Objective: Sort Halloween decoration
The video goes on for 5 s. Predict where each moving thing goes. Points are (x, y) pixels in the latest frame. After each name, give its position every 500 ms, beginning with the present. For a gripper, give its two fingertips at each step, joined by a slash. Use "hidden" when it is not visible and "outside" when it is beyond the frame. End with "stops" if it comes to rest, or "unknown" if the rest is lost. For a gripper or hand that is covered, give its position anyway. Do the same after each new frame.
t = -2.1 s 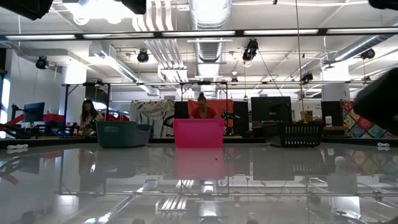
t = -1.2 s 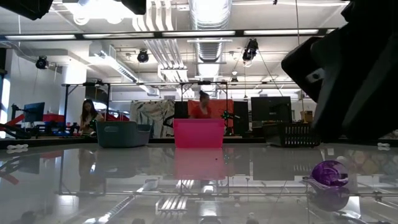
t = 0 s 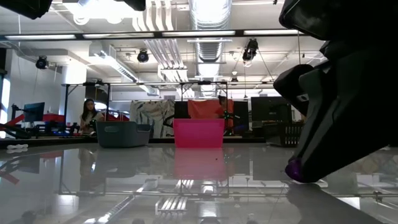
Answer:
shiny purple ball decoration: (299, 170) (189, 85) (142, 54) hidden hidden hidden hidden hidden hidden hidden hidden
small white decoration: hidden (342, 161) (342, 161) (342, 161) (342, 161) (342, 161) (342, 161) (342, 161) (342, 161) (342, 161) (350, 164)
robot's right gripper: (302, 171)/(302, 171) (207, 91)/(207, 91) (145, 54)/(145, 54) (142, 57)/(142, 57) (126, 93)/(126, 93) (122, 106)/(126, 107) (146, 88)/(150, 90) (236, 70)/(233, 75) (347, 100)/(325, 103) (366, 143)/(340, 140) (361, 170)/(350, 168)

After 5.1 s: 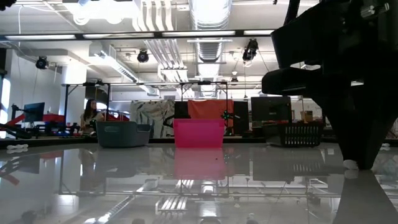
small white decoration: (352, 164) (271, 105) (274, 102) hidden hidden hidden hidden hidden hidden hidden hidden
robot's right gripper: (358, 170)/(354, 169) (284, 111)/(284, 111) (274, 101)/(274, 101) (299, 126)/(299, 126) (288, 128)/(292, 126) (277, 94)/(281, 96) (317, 59)/(312, 66) outside outside outside outside

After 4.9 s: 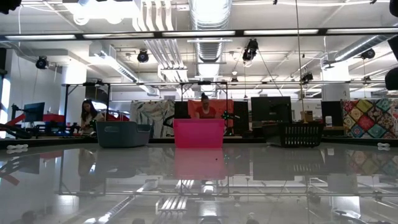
robot's right gripper: outside outside outside (281, 44)/(281, 44) (253, 85)/(253, 85) (288, 113)/(288, 113) (287, 114)/(288, 114) (286, 115)/(290, 115) (273, 97)/(277, 98) (270, 80)/(273, 84) (298, 82)/(301, 87)

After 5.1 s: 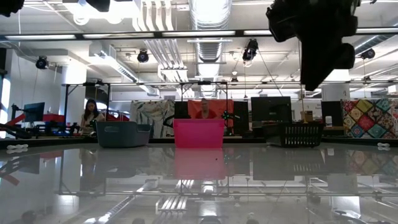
robot's right gripper: (304, 83)/(307, 88) (344, 91)/(346, 97) outside outside outside outside outside outside outside outside (299, 62)/(299, 62)

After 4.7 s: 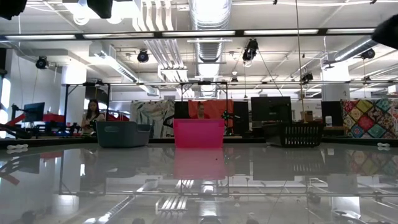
robot's left gripper: outside outside outside outside outside outside (100, 12)/(100, 12) (92, 20)/(92, 20) (105, 50)/(105, 50) (107, 55)/(107, 55) (108, 57)/(108, 57)
robot's right gripper: outside (264, 72)/(264, 72) (271, 92)/(271, 92) (281, 104)/(281, 104) (277, 106)/(282, 107) (253, 66)/(256, 69) (283, 46)/(283, 47) (309, 41)/(307, 43) (311, 47)/(309, 48) (310, 54)/(308, 57) (310, 54)/(308, 57)

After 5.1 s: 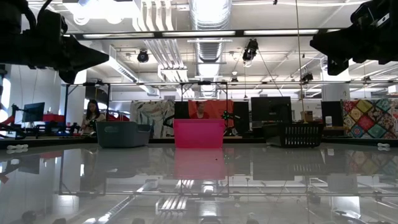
robot's left gripper: (108, 58)/(108, 58) (110, 63)/(110, 63) (111, 66)/(111, 66) (113, 44)/(113, 44) (121, 43)/(121, 43) (124, 51)/(124, 51) (122, 45)/(122, 45) (121, 38)/(121, 38) (111, 12)/(111, 12) outside outside
robot's right gripper: (310, 54)/(308, 57) (310, 54)/(308, 57) (317, 9)/(314, 14) (328, 86)/(330, 89) (319, 98)/(321, 99) (379, 121)/(381, 119) (377, 119)/(377, 119) (359, 116)/(359, 116) (368, 124)/(368, 124) (394, 143)/(394, 143) (391, 145)/(391, 145)

